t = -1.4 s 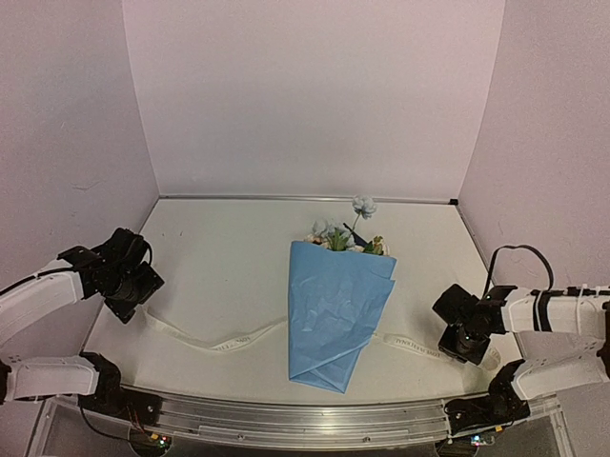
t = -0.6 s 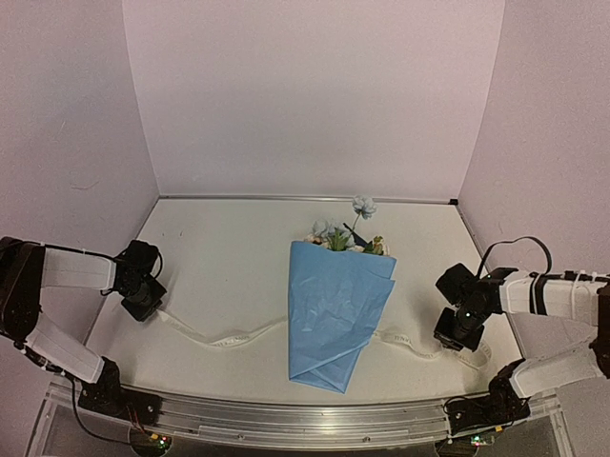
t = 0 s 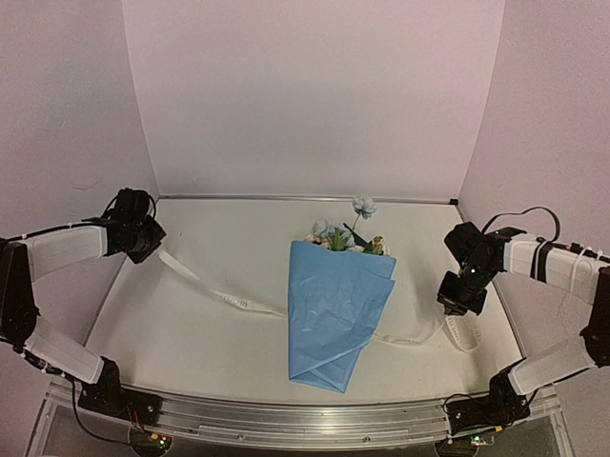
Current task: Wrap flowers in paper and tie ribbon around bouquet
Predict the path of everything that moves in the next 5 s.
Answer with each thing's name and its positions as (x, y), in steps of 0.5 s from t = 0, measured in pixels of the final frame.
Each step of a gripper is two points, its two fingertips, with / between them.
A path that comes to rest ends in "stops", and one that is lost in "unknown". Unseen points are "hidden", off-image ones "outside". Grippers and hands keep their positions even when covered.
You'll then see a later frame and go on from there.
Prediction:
cream printed ribbon: (316, 320) (335, 323) (353, 325) (361, 327) (363, 329) (365, 329) stops
left gripper: (157, 248)/(160, 246) (263, 272)/(265, 269) (368, 295)/(370, 292) (408, 307)/(407, 301) (404, 311)/(400, 298) (386, 312)/(379, 295) (339, 304)/(331, 288) (297, 297)/(289, 282) (294, 302)/(286, 287) (292, 309)/(284, 293) (291, 314)/(284, 297)
right gripper: (445, 312)/(450, 314) (427, 295)/(431, 298) (409, 278)/(413, 281) (399, 271)/(402, 274) (393, 271)/(396, 274) (387, 275)/(392, 278) (380, 286)/(393, 290) (374, 297)/(395, 301) (377, 310)/(397, 317) (381, 310)/(387, 314) (383, 308)/(395, 318)

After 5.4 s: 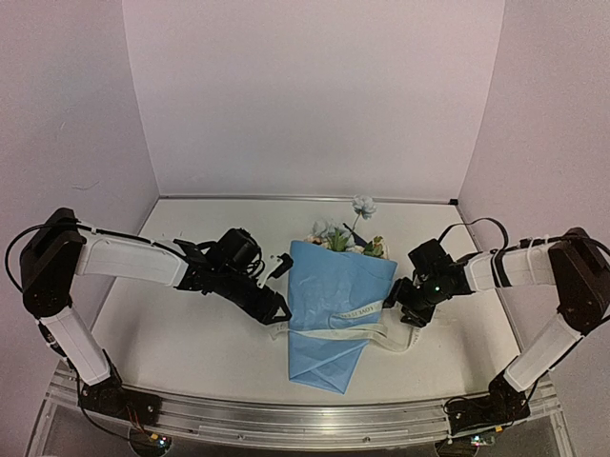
cream printed ribbon: (369, 328) (369, 328) (369, 329) (370, 329) (370, 329) (372, 330) (373, 331) (375, 331) (373, 326) (369, 319) (354, 305)
left gripper: (290, 318)/(283, 301) (291, 316)/(284, 299) (292, 315)/(285, 298) (292, 316)/(285, 299) (291, 318)/(284, 300) (292, 324)/(286, 307) (295, 336)/(291, 322) (295, 340)/(295, 333) (296, 334)/(299, 330) (296, 325)/(299, 321) (304, 298)/(306, 294)
right gripper: (384, 306)/(402, 321) (389, 303)/(404, 317) (392, 301)/(403, 314) (388, 302)/(398, 312) (385, 303)/(392, 311) (386, 303)/(391, 308) (392, 300)/(395, 304) (392, 289)/(395, 292) (384, 264)/(387, 267) (375, 232)/(377, 236) (341, 208)/(343, 211)

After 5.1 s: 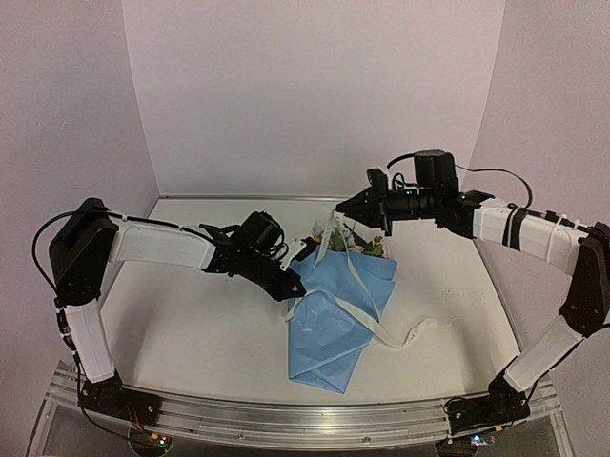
cream printed ribbon: (352, 303) (350, 307) (345, 321) (351, 317) (356, 313) (351, 316) (350, 321) (352, 312) (347, 312) stops
left gripper: (304, 295)/(306, 291) (305, 285)/(307, 281) (307, 279)/(300, 266) (306, 294)/(298, 278) (305, 306)/(296, 288) (309, 309)/(300, 290) (313, 331)/(307, 310) (312, 333)/(307, 313) (319, 323)/(314, 308) (297, 314)/(295, 303) (290, 313)/(289, 304)
right gripper: (336, 208)/(338, 211) (314, 252)/(315, 256) (327, 302)/(330, 306) (350, 300)/(353, 304) (371, 297)/(375, 301) (356, 316)/(360, 319) (344, 307)/(349, 311) (359, 295)/(364, 299) (359, 298)/(364, 302) stops

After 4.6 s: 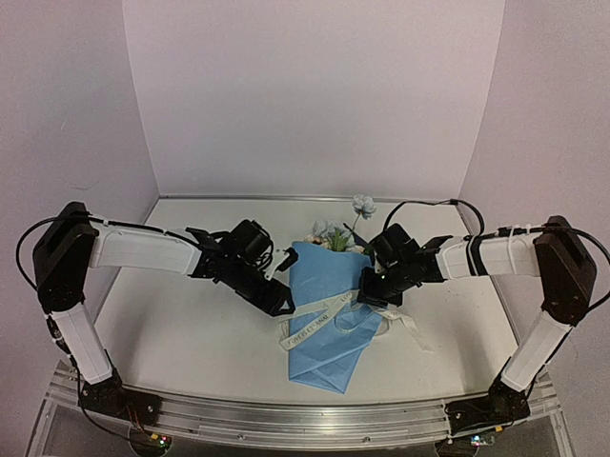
cream printed ribbon: (343, 312) (343, 312) (342, 312) (342, 312) (341, 311) (341, 310) (341, 310) (340, 310) (335, 308) (328, 306) (323, 308)
left gripper: (294, 312)/(292, 302) (289, 313)/(289, 304) (285, 314)/(286, 306) (279, 307)/(281, 299) (272, 295)/(275, 288) (270, 290)/(273, 283) (270, 290)/(273, 283) (268, 289)/(271, 282) (249, 283)/(252, 277) (215, 274)/(218, 269) (193, 282)/(196, 277)
right gripper: (357, 299)/(362, 303) (356, 300)/(361, 303) (354, 301)/(360, 304) (364, 305)/(375, 310) (383, 312)/(400, 320) (393, 308)/(411, 320) (397, 305)/(412, 319) (398, 306)/(407, 317) (410, 301)/(414, 307) (429, 292)/(433, 296) (439, 298)/(443, 301)

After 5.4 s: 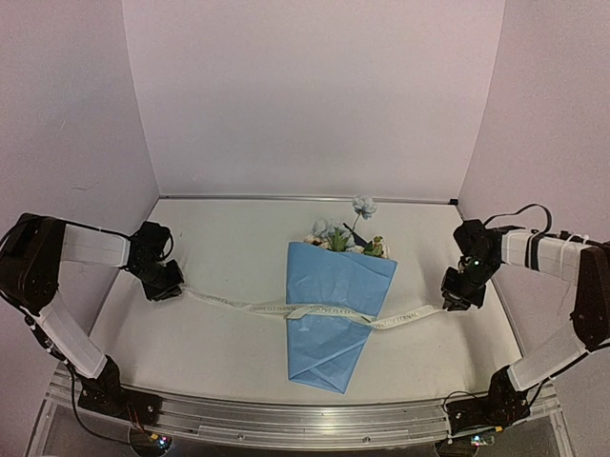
bouquet wrapped in blue paper: (335, 300) (335, 300) (335, 300) (335, 300) (335, 300) (335, 300) (334, 299) (330, 296) (327, 288) (326, 291) (324, 294)
left gripper: (180, 293)/(183, 287) (207, 264)/(213, 255) (264, 287)/(251, 272) (274, 314)/(260, 299) (277, 320)/(269, 304) (278, 308)/(274, 299) (274, 298)/(273, 293) (259, 294)/(260, 288) (223, 295)/(223, 289) (210, 299)/(210, 293) (197, 303)/(198, 297)
right gripper: (443, 307)/(448, 309) (417, 297)/(441, 302) (400, 317)/(426, 318) (388, 330)/(414, 332) (384, 333)/(403, 333) (386, 324)/(396, 327) (389, 316)/(394, 320) (396, 307)/(399, 312) (425, 309)/(429, 316) (439, 315)/(442, 321) (453, 321)/(455, 326)

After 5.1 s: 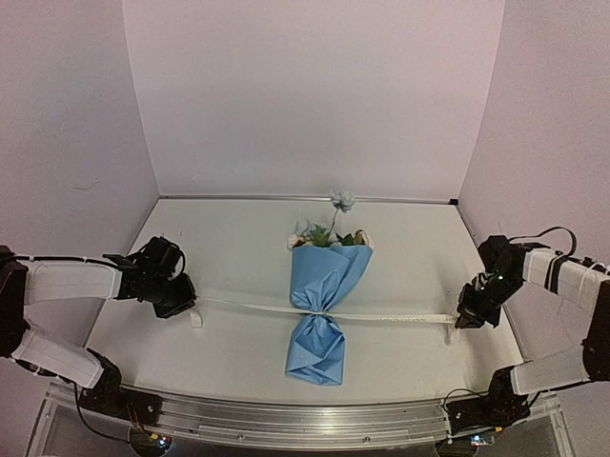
cream printed ribbon: (322, 314) (323, 315) (328, 316) (334, 317) (339, 318) (343, 318) (346, 319) (350, 319) (351, 319) (352, 319) (367, 319)
left gripper: (194, 304)/(195, 298) (196, 305)/(198, 297) (210, 310)/(211, 303) (223, 315)/(224, 309) (236, 320)/(237, 315) (240, 305)/(240, 301) (243, 290)/(244, 286) (246, 274)/(247, 271) (250, 269)/(251, 265) (255, 271)/(256, 269) (290, 294)/(291, 290)
right gripper: (456, 322)/(457, 327) (450, 326)/(463, 331) (437, 323)/(453, 324) (424, 319)/(442, 318) (412, 316)/(432, 311) (366, 311)/(388, 311) (319, 306)/(343, 311) (272, 300)/(297, 311) (254, 294)/(277, 306) (258, 290)/(268, 298) (302, 305)/(306, 309)

